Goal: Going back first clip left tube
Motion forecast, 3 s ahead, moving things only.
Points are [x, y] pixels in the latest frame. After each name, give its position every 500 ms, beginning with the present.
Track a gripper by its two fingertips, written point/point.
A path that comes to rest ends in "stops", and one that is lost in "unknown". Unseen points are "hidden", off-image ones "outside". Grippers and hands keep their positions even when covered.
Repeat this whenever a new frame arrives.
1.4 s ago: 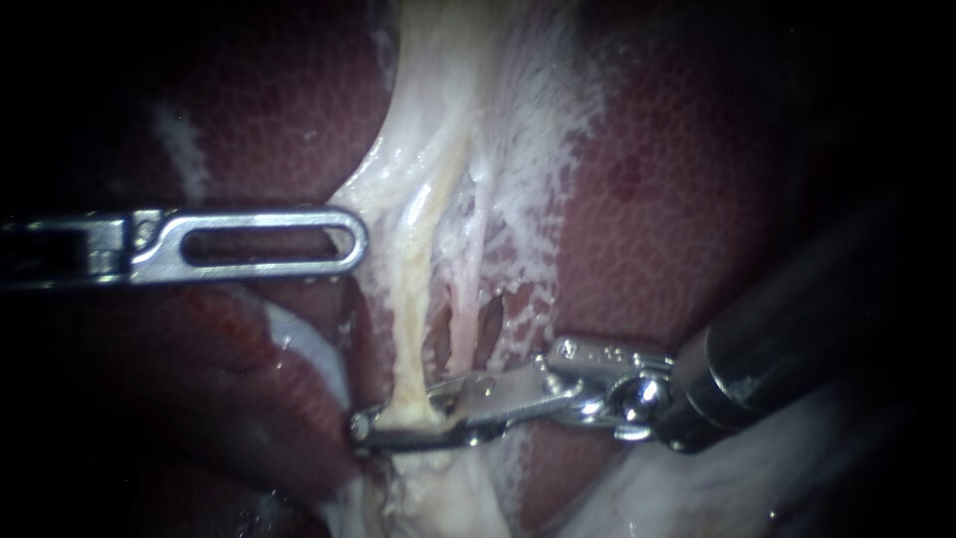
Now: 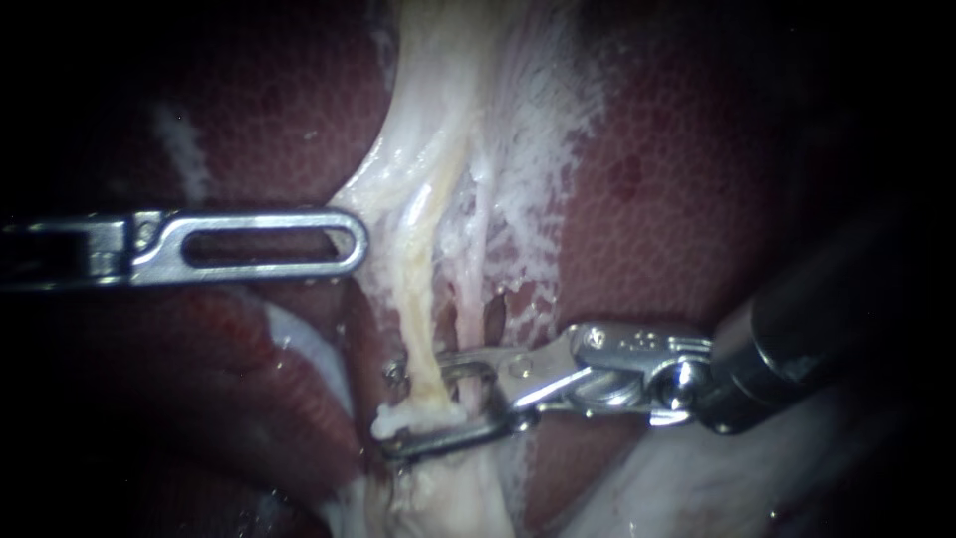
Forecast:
left gripper: [367, 241]/[363, 247] [367, 242]/[363, 248] [367, 243]/[363, 249] [370, 245]/[365, 251] [380, 252]/[375, 258] [390, 259]/[384, 265] [396, 263]/[390, 269]
right gripper: [387, 371]/[384, 453] [455, 340]/[456, 431] [523, 309]/[528, 409] [581, 282]/[588, 390] [595, 272]/[601, 382] [609, 263]/[614, 374] [617, 257]/[621, 369]

